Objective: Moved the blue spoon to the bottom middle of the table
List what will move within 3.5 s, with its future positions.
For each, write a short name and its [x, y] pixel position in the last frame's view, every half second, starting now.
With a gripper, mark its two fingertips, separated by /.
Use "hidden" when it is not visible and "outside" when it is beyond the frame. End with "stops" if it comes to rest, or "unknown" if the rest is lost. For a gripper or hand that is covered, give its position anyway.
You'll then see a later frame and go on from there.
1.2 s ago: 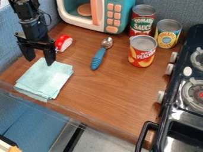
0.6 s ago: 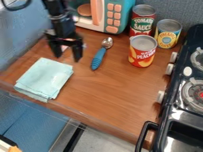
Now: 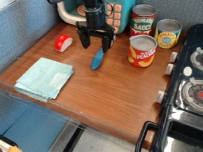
blue-handled spoon: [101, 54] [101, 54] [101, 52] [100, 60] [97, 77] [95, 85] [87, 84] [84, 84]
black robot gripper: [86, 49]/[105, 53] [88, 57]/[103, 61] [93, 60]/[102, 63] [93, 68]/[100, 71] [90, 87]/[98, 90] [88, 97]/[97, 99] [71, 93]/[87, 96] [73, 87]/[92, 91]

